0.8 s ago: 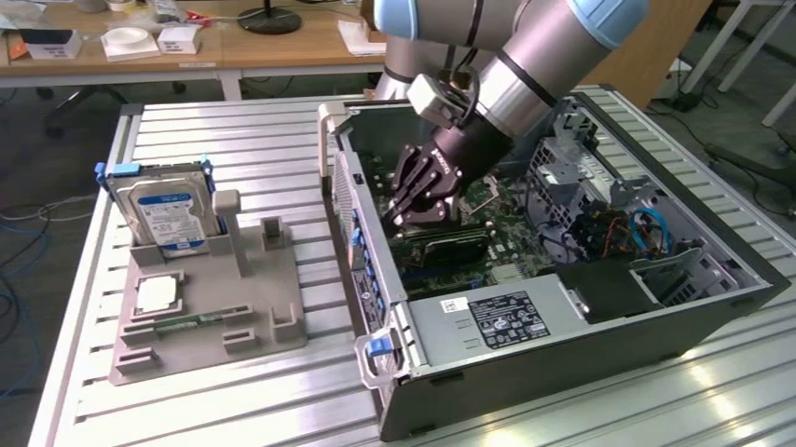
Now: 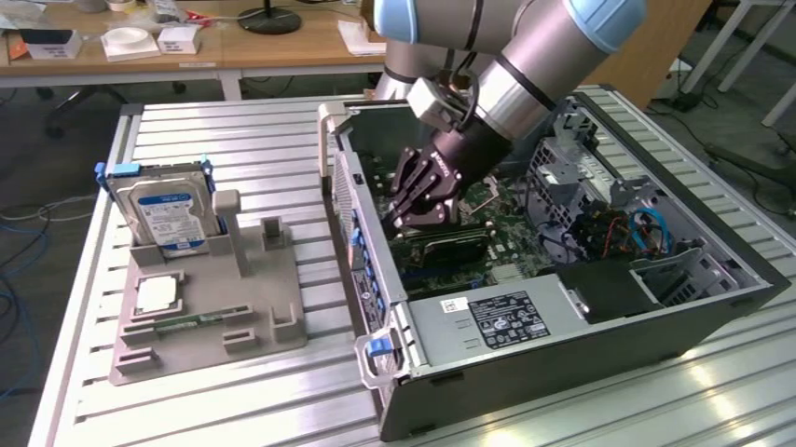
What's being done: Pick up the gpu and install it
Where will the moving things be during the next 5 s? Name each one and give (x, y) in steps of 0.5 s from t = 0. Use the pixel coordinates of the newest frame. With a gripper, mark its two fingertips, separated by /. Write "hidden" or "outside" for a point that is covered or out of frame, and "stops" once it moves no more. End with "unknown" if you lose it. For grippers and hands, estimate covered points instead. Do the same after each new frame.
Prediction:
gripper: (384, 239)/(384, 239) (392, 237)/(392, 238) (393, 236)/(393, 236) (393, 233)/(393, 233) (394, 234)/(394, 234) (400, 237)/(400, 237) stops

